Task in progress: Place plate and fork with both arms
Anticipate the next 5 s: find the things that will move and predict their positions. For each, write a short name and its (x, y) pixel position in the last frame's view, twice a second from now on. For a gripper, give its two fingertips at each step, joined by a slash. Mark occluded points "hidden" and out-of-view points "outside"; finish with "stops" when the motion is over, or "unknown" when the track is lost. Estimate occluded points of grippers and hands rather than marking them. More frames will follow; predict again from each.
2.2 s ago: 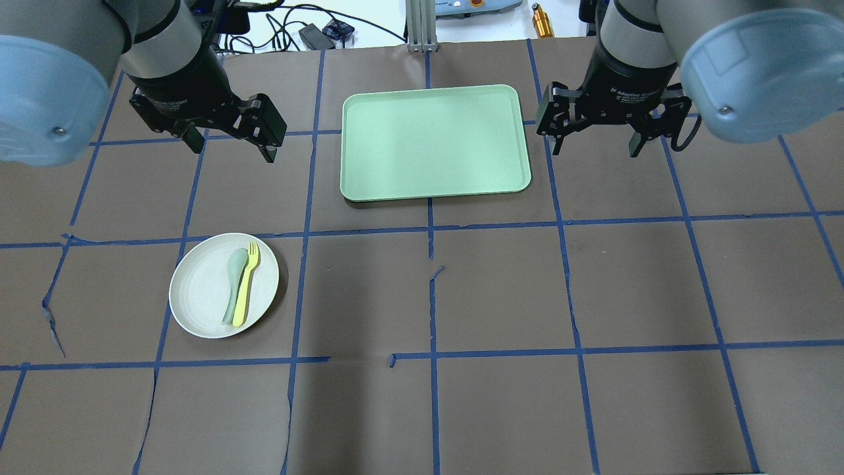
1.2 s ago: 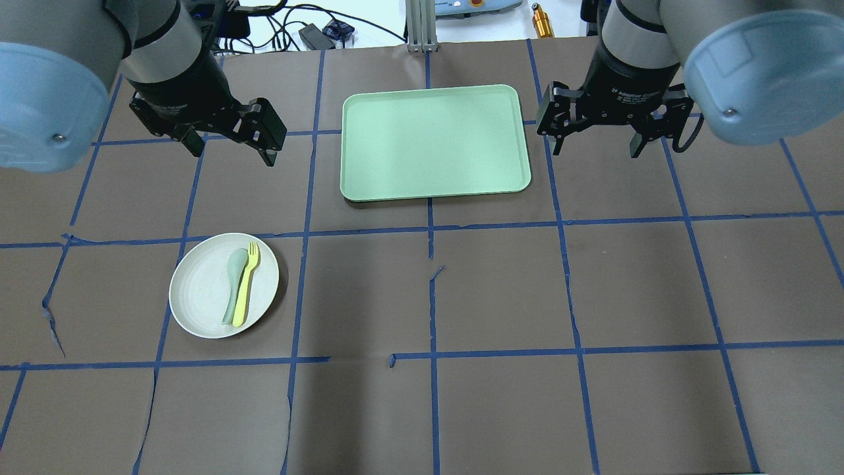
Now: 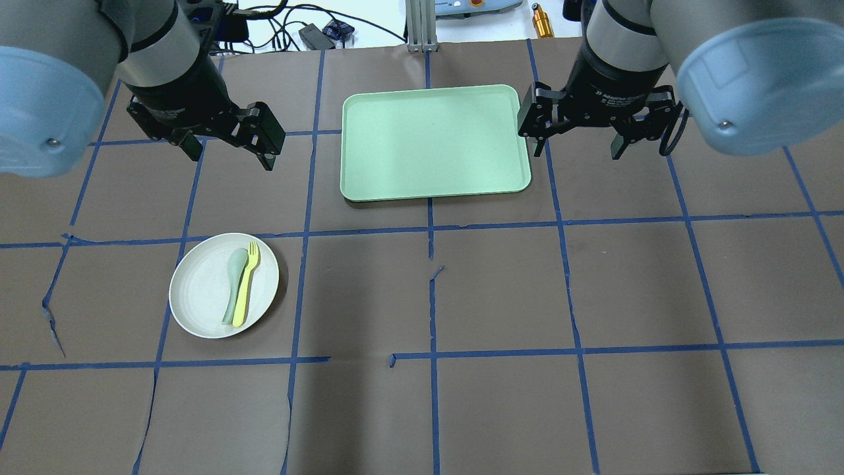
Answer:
white round plate: (224, 285) (224, 285) (224, 285) (229, 278) (236, 269) (264, 247) (336, 197) (409, 148) (424, 138) stops
yellow plastic fork: (245, 284) (245, 284) (245, 284) (250, 278) (256, 270) (282, 249) (351, 200) (420, 150) (435, 140) stops
pale green spoon: (235, 282) (235, 282) (235, 282) (239, 277) (244, 270) (270, 249) (339, 200) (409, 151) (423, 142) stops
robot's left gripper: (201, 160)/(268, 167) (170, 217)/(227, 221) (144, 285)/(188, 285) (164, 299)/(188, 297) (171, 289)/(177, 288) (213, 239)/(215, 239) (300, 163)/(302, 162) (367, 147)/(369, 146) (381, 145)/(383, 144) (344, 135)/(373, 127) (294, 141)/(347, 131)

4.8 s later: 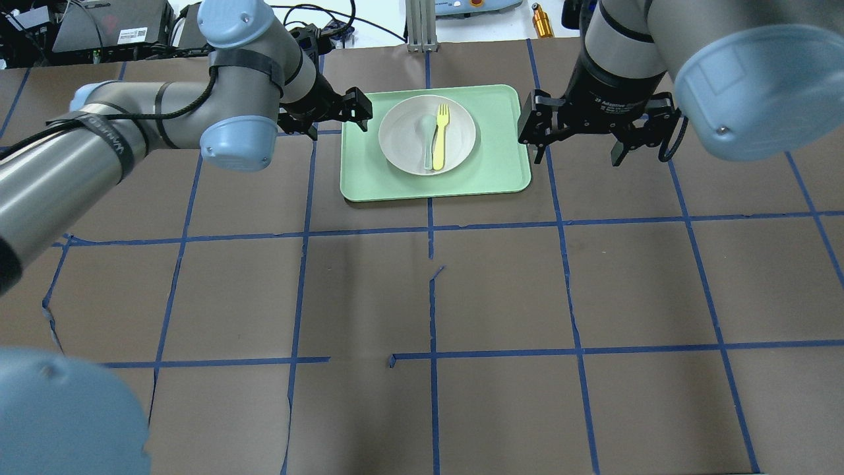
robot's left gripper: (310, 135)/(358, 126) (268, 159)/(330, 150) (258, 188)/(324, 180) stops
robot's right gripper: (540, 157)/(611, 159) (541, 160)/(611, 162) (517, 153)/(582, 153) (452, 117)/(503, 113) (439, 120)/(478, 119) (436, 133)/(467, 134) (434, 140)/(461, 141) (436, 141)/(459, 142) (437, 141)/(460, 141) (438, 142)/(462, 142) (441, 149)/(463, 149)

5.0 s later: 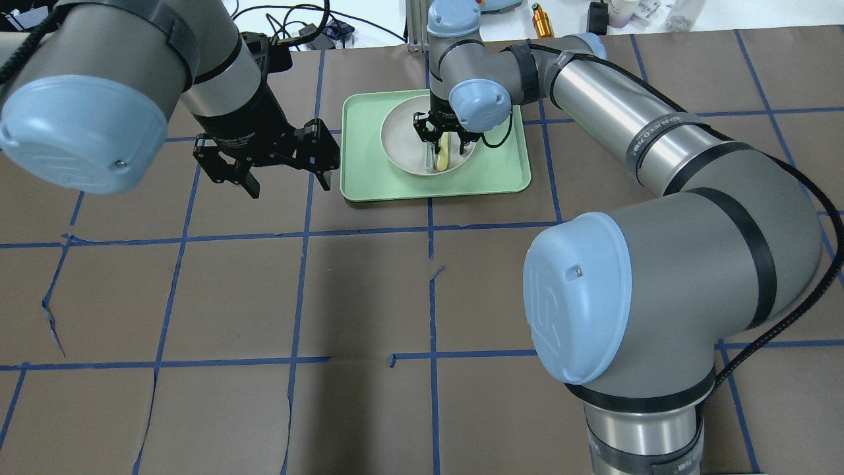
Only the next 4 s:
yellow plastic fork: (444, 139) (451, 136) (460, 124) (490, 130) (500, 138) stops
robot's right gripper: (441, 149)/(463, 149) (448, 149)/(457, 149) (459, 132)/(468, 132) (497, 138)/(506, 137) (496, 149)/(505, 148) (502, 132)/(535, 128) (542, 124)/(603, 118) (570, 157)/(644, 151) (568, 157)/(642, 152)

